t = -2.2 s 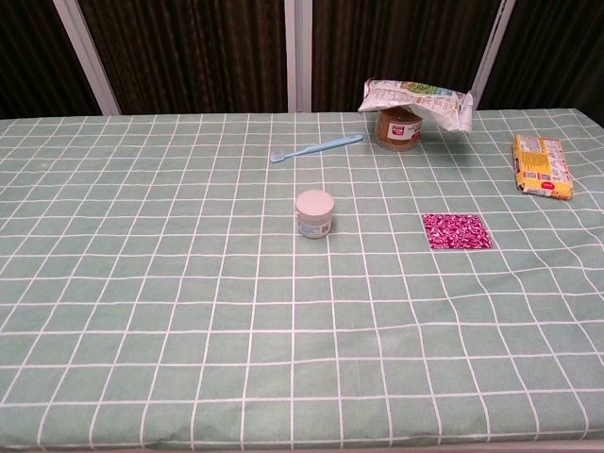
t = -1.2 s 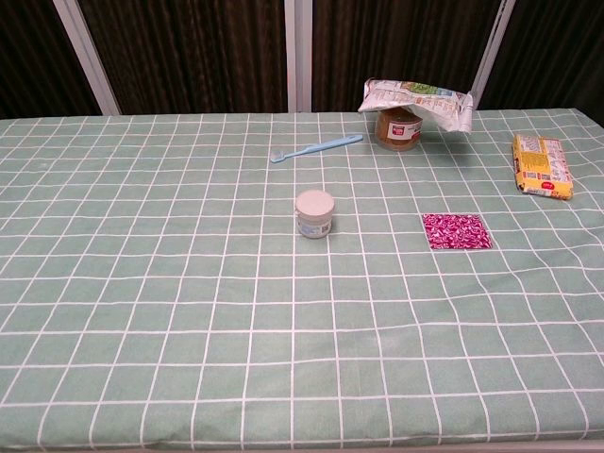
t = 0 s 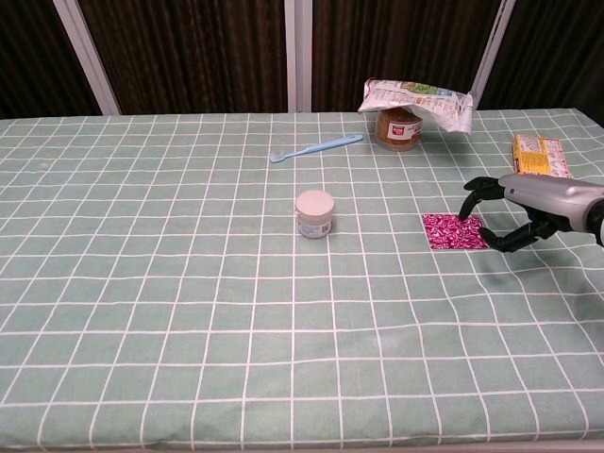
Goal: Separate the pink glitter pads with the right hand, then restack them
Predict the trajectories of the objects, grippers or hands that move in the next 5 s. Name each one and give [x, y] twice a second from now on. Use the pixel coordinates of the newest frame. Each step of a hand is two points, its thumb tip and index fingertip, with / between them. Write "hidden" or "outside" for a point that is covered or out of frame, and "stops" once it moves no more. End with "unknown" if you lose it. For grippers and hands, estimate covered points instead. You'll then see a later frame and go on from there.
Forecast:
pink glitter pad: [456, 231] [452, 227] [440, 211] [429, 196] stops
pink glitter pad: [456, 231] [454, 229] [451, 226] [450, 226] [450, 226] [450, 226] [488, 231] [489, 231] [505, 232] [514, 232] [520, 232]
right robot hand: [480, 230]/[462, 219] [475, 242]/[458, 231] [454, 228]/[442, 218] [447, 215]/[436, 206] [460, 219]/[444, 208] [464, 239]/[448, 226] [512, 243]/[495, 230] [516, 232]/[499, 220] [506, 242]/[489, 230] [511, 236]/[494, 223] [508, 231]/[493, 216]

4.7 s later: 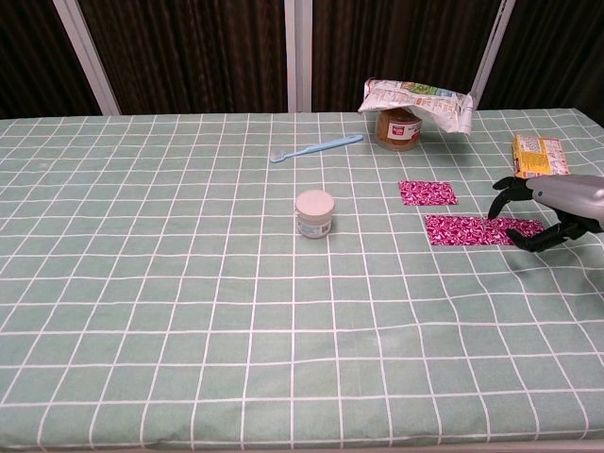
pink glitter pad: [514, 232] [524, 231] stops
pink glitter pad: [457, 230] [457, 230] [457, 230] [457, 230] [457, 230] [458, 232] [452, 188] [429, 185] [425, 191] stops
right robot hand: [508, 231]/[490, 218] [508, 231]/[495, 214] [483, 239]/[470, 209] [471, 247]/[459, 214] [466, 247]/[457, 215] [467, 248]/[458, 216] [463, 203]/[455, 174] [438, 197]/[433, 171] [431, 201]/[428, 176] [431, 202]/[426, 176] [433, 201]/[425, 168]

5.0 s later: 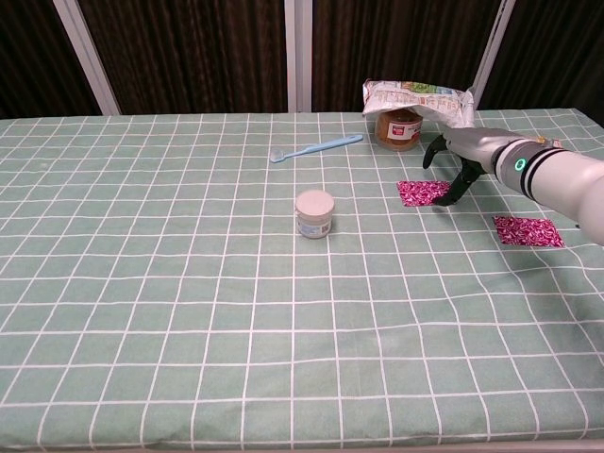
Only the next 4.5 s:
pink glitter pad: [528, 231] [528, 231] [528, 231] [528, 232] [515, 214] [474, 187] [433, 185] [423, 191] stops
right robot hand: [433, 201]/[425, 168] [479, 205]/[471, 171] [513, 234]/[502, 203] [528, 249]/[519, 218] [515, 231]/[507, 200] [474, 202]/[467, 173] [435, 199]/[428, 172] [426, 202]/[419, 175] [427, 205]/[417, 175] [517, 188]/[522, 149]

